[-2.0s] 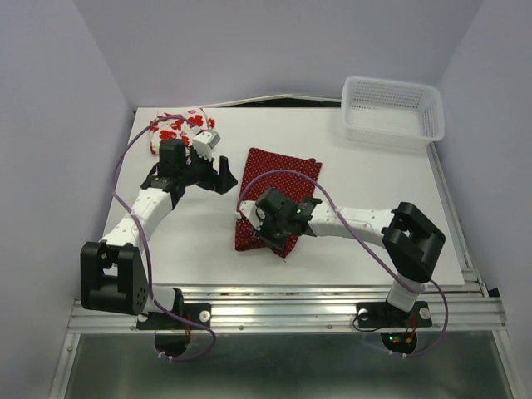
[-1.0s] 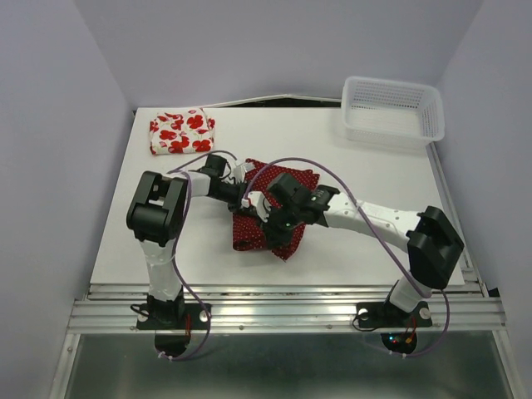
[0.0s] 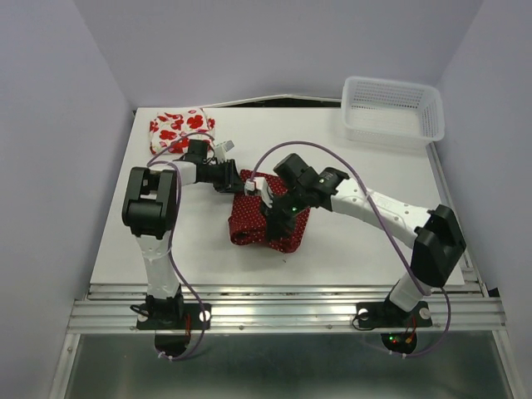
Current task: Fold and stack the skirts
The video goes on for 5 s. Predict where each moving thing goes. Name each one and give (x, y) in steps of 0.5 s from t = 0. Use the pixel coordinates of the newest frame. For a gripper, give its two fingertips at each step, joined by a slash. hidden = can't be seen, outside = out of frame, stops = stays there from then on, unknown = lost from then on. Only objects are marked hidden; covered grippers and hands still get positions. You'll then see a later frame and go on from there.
dark red polka-dot skirt: (269, 212) (271, 210) (272, 207) (274, 204) (275, 200) (275, 197) (277, 192) (276, 190) stops
robot's left gripper: (244, 191)/(248, 191) (243, 191)/(247, 191) (243, 191)/(247, 191) (243, 192)/(247, 191) (243, 191)/(247, 191) (243, 192)/(246, 192) (245, 191)/(248, 192) (243, 191)/(250, 190) (222, 173)/(234, 172) (246, 196)/(259, 197) (249, 186)/(250, 186)
robot's right gripper: (266, 240)/(266, 240) (273, 207)/(273, 207) (280, 198)/(280, 198) (285, 191)/(285, 191) (284, 182)/(284, 182) (281, 179)/(281, 179) (281, 172)/(281, 172) (270, 174)/(273, 167) (267, 168)/(278, 150) (287, 144)/(296, 134) (291, 173)/(292, 173)

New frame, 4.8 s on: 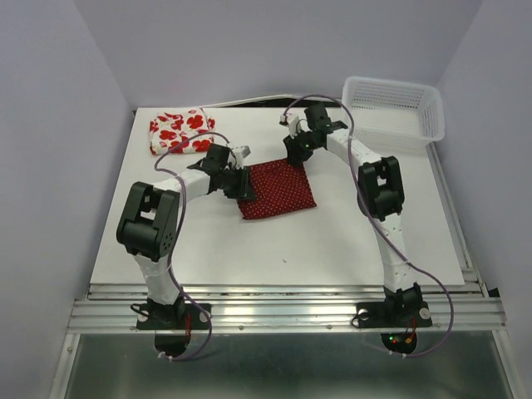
dark red polka-dot skirt: (276, 190) (267, 187) (264, 199) (262, 208) stops
robot's left gripper: (250, 197)/(255, 197) (233, 148)/(246, 153) (237, 152)/(252, 158) (265, 199)/(277, 207) (273, 210)/(285, 220) (274, 214)/(281, 220) (276, 214)/(276, 214) (279, 212)/(279, 213) (284, 218)/(285, 218) (286, 221)/(287, 222) (280, 183)/(300, 196)
robot's right gripper: (287, 165)/(290, 161) (296, 199)/(296, 199) (274, 220)/(277, 219) (294, 212)/(298, 214) (289, 211)/(292, 213) (290, 214)/(292, 216) (289, 214)/(291, 216) (289, 214)/(290, 216) (289, 214)/(290, 216) (293, 214)/(295, 215) (304, 193)/(308, 195)

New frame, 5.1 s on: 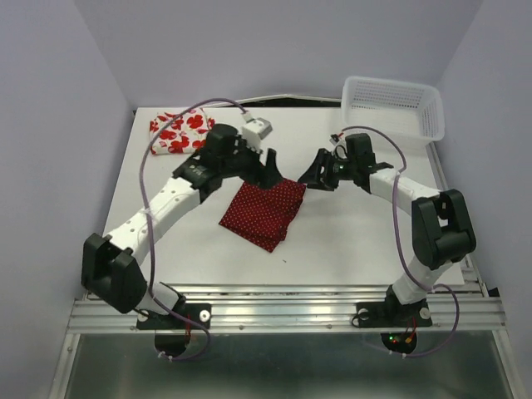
dark red polka-dot skirt: (262, 208) (262, 208) (262, 208) (262, 208) (260, 207) (257, 193) (258, 180) (259, 180) (260, 183) (266, 187) (266, 187)
robot's left gripper: (266, 169)/(284, 180) (248, 210)/(254, 208) (245, 214)/(248, 212) (226, 157)/(239, 160) (221, 157)/(235, 159) (221, 180)/(226, 180) (213, 188)/(223, 187) (215, 146)/(225, 146) (225, 181)/(231, 180) (222, 186)/(239, 186) (175, 178)/(195, 168)
robot's right gripper: (296, 182)/(305, 187) (242, 177)/(247, 182) (238, 178)/(243, 181) (260, 163)/(269, 162) (293, 215)/(300, 215) (277, 168)/(279, 168) (271, 143)/(284, 138) (257, 185)/(265, 182) (274, 187)/(283, 185) (284, 156)/(294, 153) (215, 180)/(229, 171)

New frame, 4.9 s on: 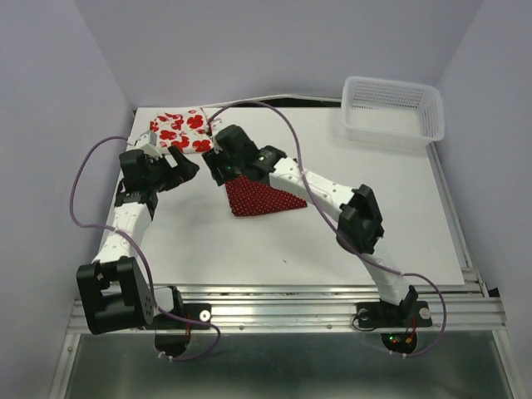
dark red polka-dot skirt: (266, 187) (266, 187) (265, 186) (265, 186) (265, 186) (265, 186) (264, 185) (261, 183) (261, 182) (256, 162) (242, 137)
robot's left gripper: (178, 175)/(198, 166) (175, 180)/(194, 169) (197, 205)/(212, 195) (203, 202)/(218, 193) (200, 200)/(215, 191) (210, 206)/(224, 197) (226, 201)/(240, 193) (232, 193)/(245, 185) (244, 188)/(253, 181) (244, 171)/(246, 170) (231, 134)/(233, 134)
robot's right gripper: (216, 173)/(231, 164) (232, 189)/(243, 182) (237, 184)/(237, 184) (226, 181)/(237, 174) (222, 177)/(230, 172) (229, 181)/(229, 181) (229, 175)/(229, 175) (228, 164)/(228, 164) (230, 163)/(230, 163) (230, 152)/(254, 148) (268, 116)/(294, 114)

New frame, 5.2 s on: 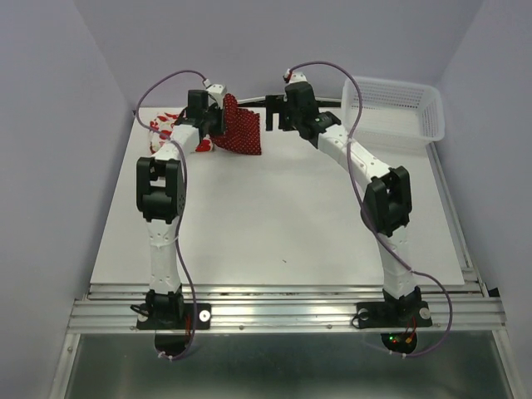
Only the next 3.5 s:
dark red polka-dot skirt: (235, 129) (210, 125) (198, 124) (190, 124) (182, 125) (174, 126) stops
white skirt with red flowers: (182, 131) (180, 131) (177, 132) (175, 133) (173, 133) (169, 134) stops
robot's left gripper: (222, 127)/(224, 127) (199, 124)/(201, 124) (185, 120)/(187, 121) (173, 114)/(175, 114) (167, 129)/(169, 129) (150, 122)/(165, 123) (128, 107)/(144, 109) (151, 138)/(175, 141)
robot's right gripper: (268, 120)/(294, 118) (266, 123)/(292, 120) (265, 123)/(290, 120) (265, 123)/(290, 120) (264, 126)/(289, 123) (264, 128)/(289, 125) (264, 130)/(289, 126) (284, 154)/(307, 149)

